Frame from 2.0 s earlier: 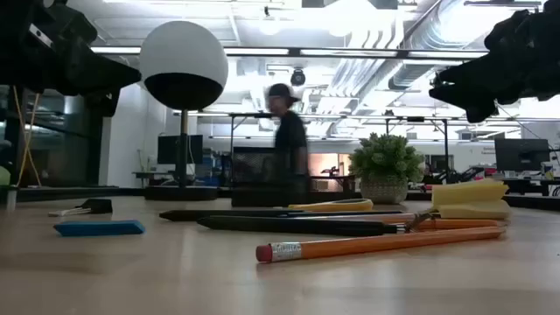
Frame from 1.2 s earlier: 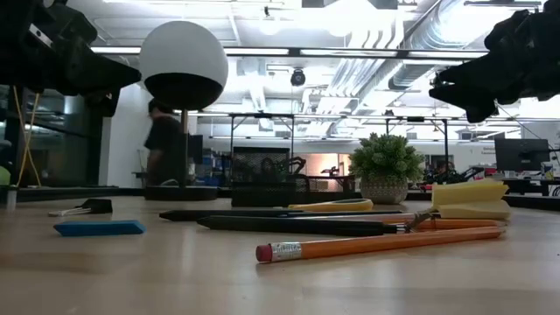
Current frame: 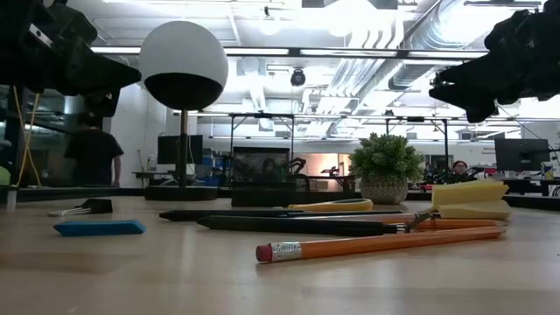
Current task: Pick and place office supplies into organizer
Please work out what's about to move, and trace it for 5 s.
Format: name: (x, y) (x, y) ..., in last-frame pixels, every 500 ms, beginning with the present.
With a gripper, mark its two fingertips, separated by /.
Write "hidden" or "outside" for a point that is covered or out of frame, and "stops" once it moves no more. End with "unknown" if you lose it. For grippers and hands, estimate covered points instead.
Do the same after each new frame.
robot's left gripper: (135, 58)/(135, 57) (135, 58)/(135, 57) (136, 53)/(136, 52) (141, 62)/(140, 61) (144, 53)/(144, 52) (139, 35)/(139, 34) outside outside outside outside outside
robot's right gripper: (438, 80)/(429, 95) (438, 80)/(429, 95) (438, 80)/(429, 95) (438, 53)/(428, 74) (431, 43)/(428, 69) (418, 23)/(419, 48) (367, 8)/(373, 27) outside/(338, 8) outside (422, 77)/(414, 88) (462, 150)/(437, 158)

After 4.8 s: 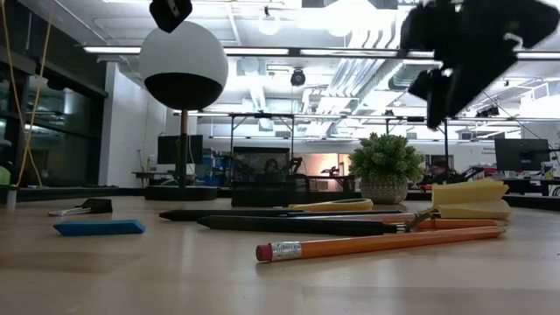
yellow sticky note pad: (471, 199) (471, 199) (471, 200) (449, 191) (396, 166) (343, 148) (331, 160) (321, 167) (319, 168) (318, 169) (319, 175)
robot's right gripper: (449, 122)/(430, 133) (474, 183)/(445, 186) (484, 225)/(455, 221) (468, 223)/(466, 223) (375, 164)/(373, 163) (330, 148)/(330, 148) (319, 166)/(318, 165) (312, 173)/(311, 171) (311, 174)/(310, 171) (312, 175)/(311, 171) (314, 177)/(312, 172)

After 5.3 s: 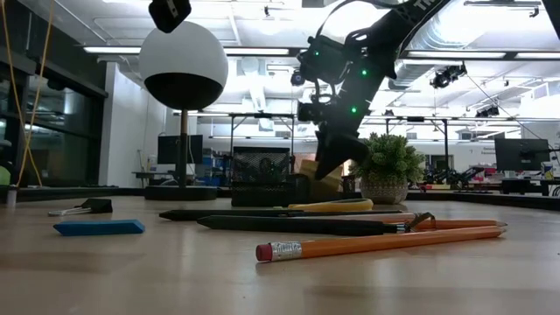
yellow sticky note pad: (320, 179) (319, 185) (324, 190) stops
robot's left gripper: outside outside outside outside outside outside outside outside (68, 82)/(64, 77) (93, 151)/(77, 142) (118, 178)/(107, 171)
robot's right gripper: (315, 178)/(313, 173) (314, 179)/(311, 173) (315, 177)/(311, 168) (318, 152)/(313, 147) (393, 150)/(379, 155) (479, 173)/(461, 177) (455, 132)/(446, 138) (496, 159)/(477, 161) (461, 170)/(448, 167) (407, 155)/(402, 155) (401, 152)/(397, 153)

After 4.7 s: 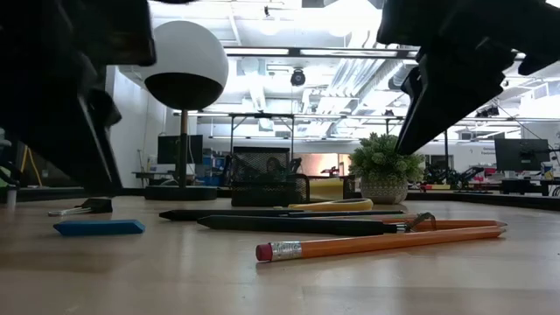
blue eraser: (99, 227) (99, 227) (99, 227) (100, 227) (101, 227) (102, 227) (130, 186) (184, 141) (254, 119) (268, 135) (264, 152)
robot's left gripper: (113, 168)/(101, 159) (114, 181)/(104, 176) (105, 187)/(93, 179) (95, 204)/(80, 200) (91, 205)/(82, 203) (87, 203)/(81, 202) (117, 156)/(113, 154) (191, 113)/(191, 113) (249, 105)/(250, 106) (261, 125)/(262, 124) (257, 141)/(258, 141)
robot's right gripper: (402, 152)/(398, 153) (400, 151)/(396, 152) (398, 150)/(394, 151) (394, 149)/(390, 150) (394, 149)/(390, 150) (393, 148)/(389, 149) (392, 148)/(389, 149) (393, 148)/(390, 149) (391, 143)/(388, 145) (389, 141)/(386, 144) (385, 141)/(383, 144)

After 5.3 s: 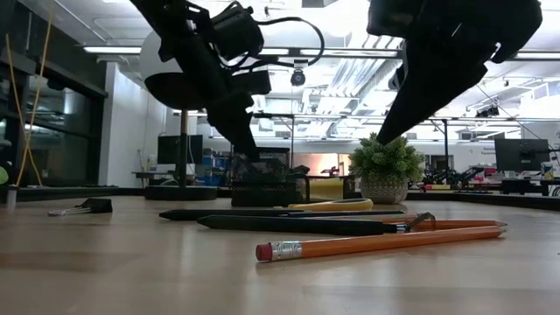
blue eraser: (260, 161) (263, 168) (263, 179) (263, 186) stops
robot's left gripper: (254, 147)/(255, 148) (257, 152)/(258, 153) (257, 163)/(258, 163) (252, 161)/(256, 163) (219, 134)/(226, 130) (155, 118)/(164, 111) (79, 117)/(88, 113) (53, 143)/(71, 139) (42, 173)/(56, 172) (67, 180)/(79, 180) (69, 183)/(79, 183)
robot's right gripper: (381, 139)/(380, 142) (381, 139)/(379, 142) (381, 138)/(379, 141) (380, 138)/(378, 141) (375, 136)/(374, 138) (376, 137)/(375, 139) (373, 135)/(372, 137) (365, 130)/(365, 131) (361, 127)/(362, 129) (356, 121)/(357, 125) (355, 120)/(356, 124)

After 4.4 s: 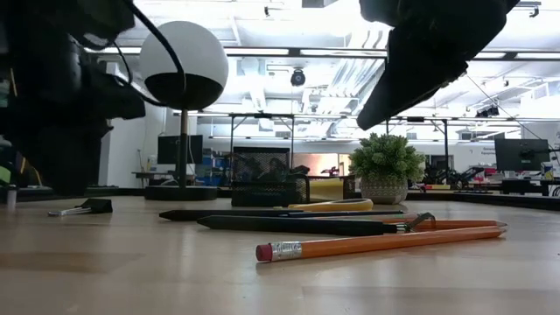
black binder clip: (88, 207) (88, 207) (88, 207) (88, 207) (88, 207) (142, 180) (195, 152) (248, 124) (258, 153) (267, 151) (270, 149)
robot's left gripper: (62, 178)/(74, 177) (70, 183)/(81, 183) (61, 184)/(71, 184) (58, 189)/(68, 190) (57, 199)/(66, 200) (65, 197)/(66, 197) (130, 157)/(131, 157) (241, 118)/(241, 118) (249, 149)/(249, 149) (262, 145)/(262, 145) (265, 143)/(265, 143)
robot's right gripper: (358, 123)/(359, 126) (355, 120)/(356, 124) (354, 120)/(356, 123) (353, 119)/(355, 123) (353, 119)/(354, 122) (352, 119)/(354, 122) (353, 118)/(355, 122) (348, 113)/(351, 118) stops

